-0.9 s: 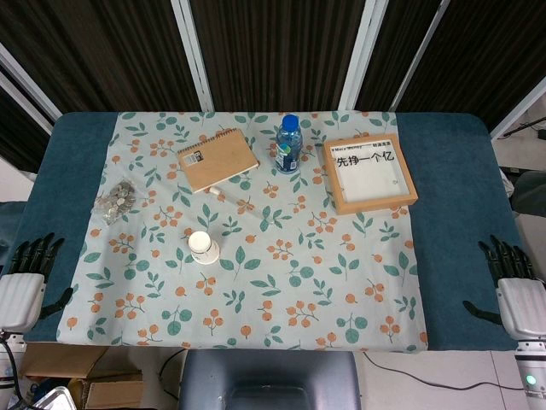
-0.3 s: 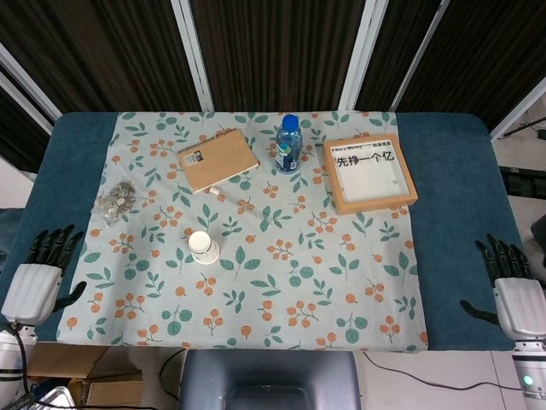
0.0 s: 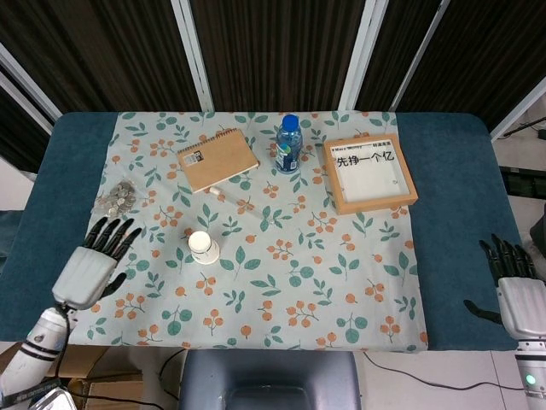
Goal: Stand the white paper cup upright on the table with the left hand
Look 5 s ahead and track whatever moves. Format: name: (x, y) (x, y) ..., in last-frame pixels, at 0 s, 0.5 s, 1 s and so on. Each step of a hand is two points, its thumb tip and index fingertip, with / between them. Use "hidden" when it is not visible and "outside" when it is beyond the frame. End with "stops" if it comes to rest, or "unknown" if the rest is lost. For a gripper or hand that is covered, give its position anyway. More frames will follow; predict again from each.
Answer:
white paper cup: (203, 248) (203, 248) (203, 248) (203, 248) (204, 248) (212, 246) (216, 248) (215, 256) (218, 261) stops
left robot hand: (125, 274)/(141, 228) (200, 261)/(229, 232) (207, 257)/(233, 230) (204, 255)/(224, 234) (203, 254)/(218, 237) (207, 252)/(219, 234) (208, 254)/(218, 236) (208, 262)/(217, 243) (207, 266)/(214, 231) (203, 266)/(212, 228) (196, 269)/(224, 235)
right robot hand: (465, 301)/(480, 241) (468, 301)/(485, 241) (479, 302)/(498, 243) (476, 301)/(495, 241) (475, 300)/(493, 241) (474, 300)/(492, 240) (472, 299)/(489, 240) stops

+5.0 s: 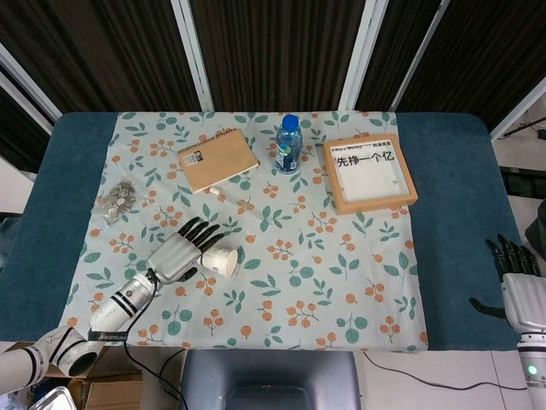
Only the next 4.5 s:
white paper cup: (218, 261) (218, 261) (218, 261) (218, 261) (225, 253) (226, 241) (215, 240) (206, 242) stops
left robot hand: (196, 269)/(224, 235) (209, 275)/(239, 243) (211, 275)/(239, 245) (214, 274)/(237, 249) (223, 265)/(239, 240) (226, 251)/(233, 223) (217, 250)/(218, 221) (216, 253)/(210, 212) (161, 259)/(166, 217) (128, 262)/(139, 220)

